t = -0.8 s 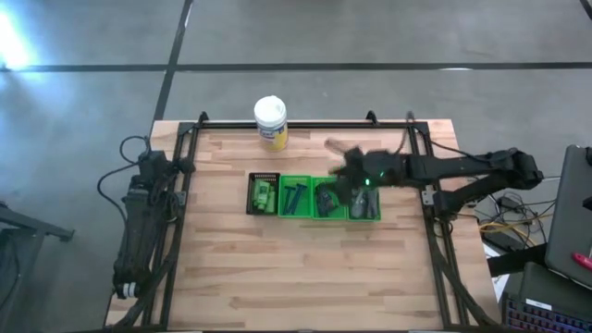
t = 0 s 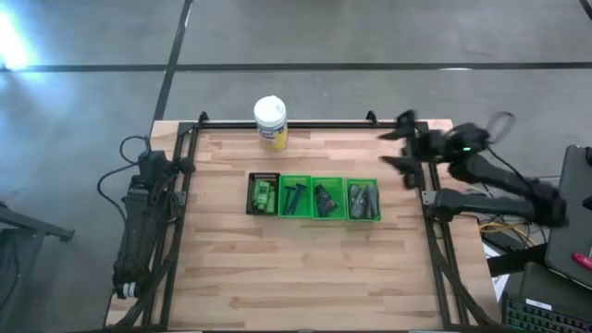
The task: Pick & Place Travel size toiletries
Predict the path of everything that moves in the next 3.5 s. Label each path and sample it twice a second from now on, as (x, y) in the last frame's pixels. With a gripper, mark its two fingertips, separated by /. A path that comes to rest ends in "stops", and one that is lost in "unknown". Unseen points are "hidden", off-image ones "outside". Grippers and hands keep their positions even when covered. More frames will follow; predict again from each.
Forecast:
robot's right gripper: (371, 160)/(369, 142) (434, 108)/(448, 98) (442, 108)/(455, 107) (432, 121)/(446, 121) stops

